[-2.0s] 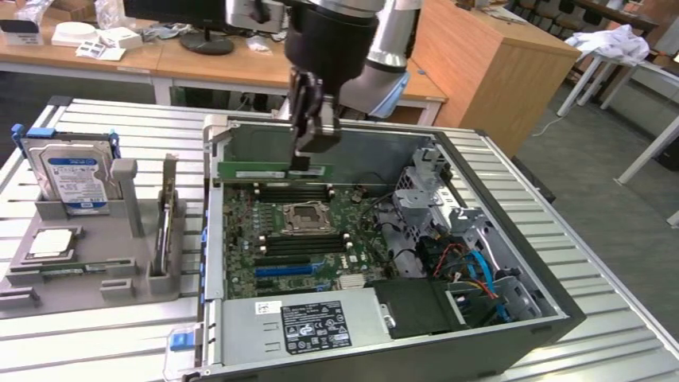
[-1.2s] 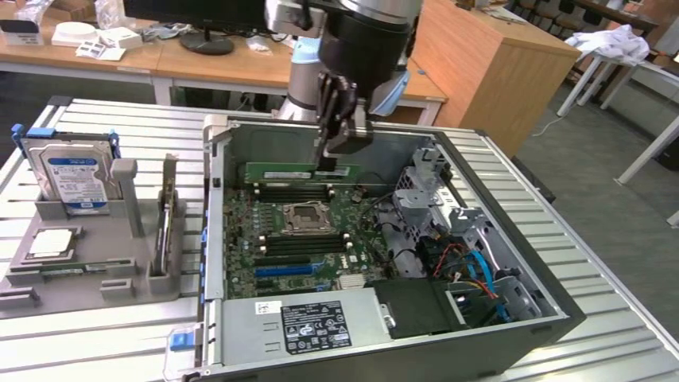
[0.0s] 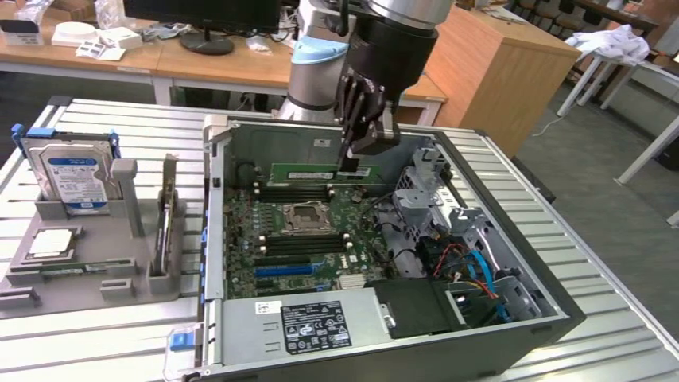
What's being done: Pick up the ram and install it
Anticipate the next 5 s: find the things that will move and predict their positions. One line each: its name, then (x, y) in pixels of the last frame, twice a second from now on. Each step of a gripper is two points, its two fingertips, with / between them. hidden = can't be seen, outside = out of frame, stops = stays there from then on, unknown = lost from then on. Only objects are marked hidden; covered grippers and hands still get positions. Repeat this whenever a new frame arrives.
green RAM stick: (325, 173) (324, 172) (323, 169) (322, 165) (320, 162) (319, 158) (317, 155) (316, 156) (315, 160) (314, 166) (314, 170)
gripper: (344, 167)/(345, 167) (344, 165)/(344, 166) (342, 162)/(342, 163) (340, 159)/(341, 159) (339, 155)/(339, 155) (337, 151)/(337, 152) (336, 149)/(336, 149) (336, 149)/(336, 150) (334, 154)/(335, 155) (333, 160)/(333, 160) (332, 165)/(332, 165)

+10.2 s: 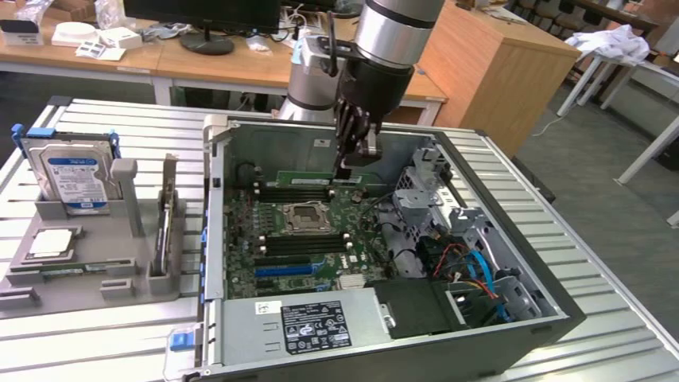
green RAM stick: (321, 180) (321, 180) (321, 181) (321, 182) (321, 183) (320, 184) (320, 184) (320, 186) (319, 190) (318, 194) (317, 198)
gripper: (339, 175)/(340, 176) (339, 176)/(340, 176) (340, 176)/(340, 176) (339, 177)/(339, 178) (339, 179)/(339, 179) (339, 179)/(339, 179) (339, 179)/(339, 179) (339, 180)/(339, 181) (337, 184)/(338, 185) (336, 189)/(336, 190) (335, 194)/(335, 194)

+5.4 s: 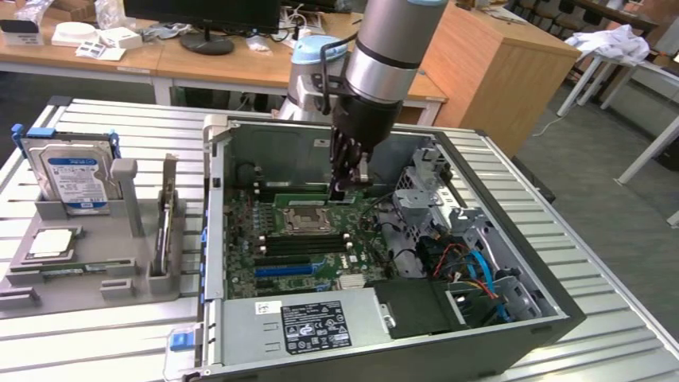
green RAM stick: (316, 202) (315, 206) (314, 211) (313, 215) (312, 219) (312, 220) (312, 221) (312, 222) stops
gripper: (334, 197)/(334, 198) (333, 202)/(333, 202) (332, 206)/(332, 207) (331, 210)/(331, 211) (330, 214)/(330, 215) (329, 217)/(329, 217) (329, 217)/(329, 218) (330, 218)/(330, 219) stops

